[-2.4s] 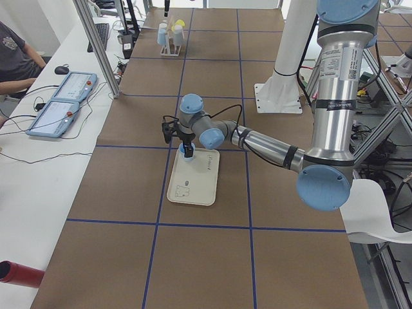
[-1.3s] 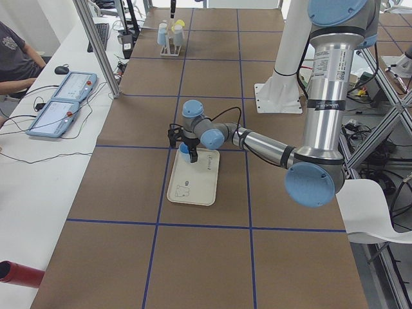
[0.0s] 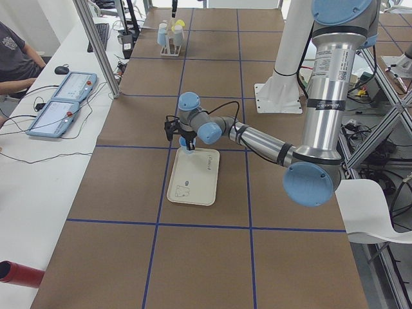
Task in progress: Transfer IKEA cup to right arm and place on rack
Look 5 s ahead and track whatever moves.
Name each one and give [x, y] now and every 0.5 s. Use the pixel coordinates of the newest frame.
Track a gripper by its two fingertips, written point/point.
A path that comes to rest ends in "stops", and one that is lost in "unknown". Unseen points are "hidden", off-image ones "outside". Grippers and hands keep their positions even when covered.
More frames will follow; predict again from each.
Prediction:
light blue cup: [187, 145] [187, 111] [187, 78] hidden hidden [193, 48] [197, 40] [201, 32] [204, 28] stops
robot's left gripper: [187, 144]/[187, 144] [181, 116]/[181, 115] [192, 85]/[192, 85] [198, 70]/[198, 69] [200, 61]/[199, 60] [199, 53]/[199, 52] [203, 45]/[203, 45] [208, 37]/[208, 37] [212, 33]/[211, 33] stops
robot's right gripper: [176, 19]/[176, 15] [183, 24]/[184, 21] [186, 28]/[187, 27] [189, 29]/[191, 32] [194, 23]/[195, 31] [199, 17]/[200, 29] [205, 15]/[205, 30] [204, 16]/[204, 33] [203, 17]/[202, 34] [204, 16]/[203, 34] [206, 18]/[206, 36]

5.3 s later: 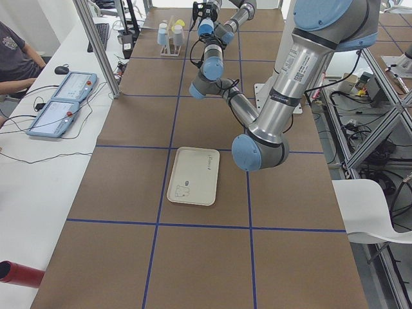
light blue cup: [206, 28] [206, 28] [206, 28] [206, 27] [205, 27] [195, 22] [183, 15] [171, 8] [167, 2] [164, 3] [161, 6]
robot's left gripper: [213, 34]/[213, 34] [213, 34]/[213, 34] [213, 34]/[213, 34] [215, 35]/[211, 33] [217, 41]/[201, 33] [206, 65]/[193, 52] [182, 100]/[174, 83] [158, 134]/[155, 114] [146, 159]/[147, 139] [136, 187]/[141, 167] [143, 198]/[148, 178]
robot's right gripper: [207, 18]/[206, 36] [207, 20]/[207, 36] [208, 21]/[207, 35] [208, 21]/[207, 35] [207, 20]/[206, 33] [198, 21]/[196, 32] [183, 17]/[182, 24] [174, 6]/[173, 10] outside [170, 3]/outside [163, 5]/[164, 1]

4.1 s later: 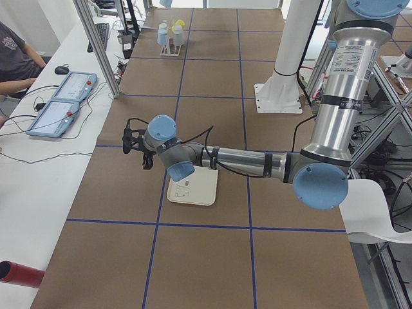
light blue cup: [166, 1] [164, 4] [161, 6] [160, 9] [161, 12] [162, 15] [163, 17] [164, 19] [165, 20] [165, 22] [164, 24]
robot's left gripper: [145, 162]/[146, 142] [136, 189]/[141, 169] [144, 199]/[149, 179] [154, 200]/[157, 179] [162, 197]/[165, 176] [168, 198]/[171, 176] [171, 199]/[173, 177] [172, 199]/[174, 178] [172, 198]/[174, 176] [173, 197]/[175, 175] [173, 193]/[176, 172]
robot's right gripper: outside [170, 3]/outside [162, 5]/[163, 1] [162, 11]/[163, 7] [164, 14]/[164, 10] [163, 15]/[164, 11] [164, 18]/[165, 14] [165, 19]/[166, 15] [166, 23]/[167, 18] [167, 23]/[167, 18] [165, 19]/[166, 14]

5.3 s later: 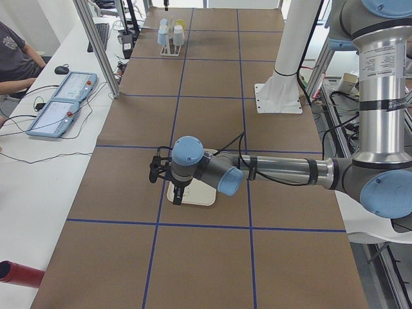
robot's left gripper: [176, 199]/[180, 177] [183, 211]/[187, 189] [178, 213]/[183, 191] [178, 213]/[183, 191] [181, 207]/[185, 185] [179, 203]/[183, 180] [179, 201]/[183, 179] [180, 201]/[183, 178] [182, 203]/[184, 180] [182, 204]/[185, 181] [183, 206]/[185, 184]
robot's right gripper: [168, 13]/[169, 7] [182, 9]/[183, 4] [191, 9]/[191, 4] [195, 10]/[196, 5] [195, 11]/[197, 7] [196, 12]/[197, 7] [198, 12]/[199, 8] stops

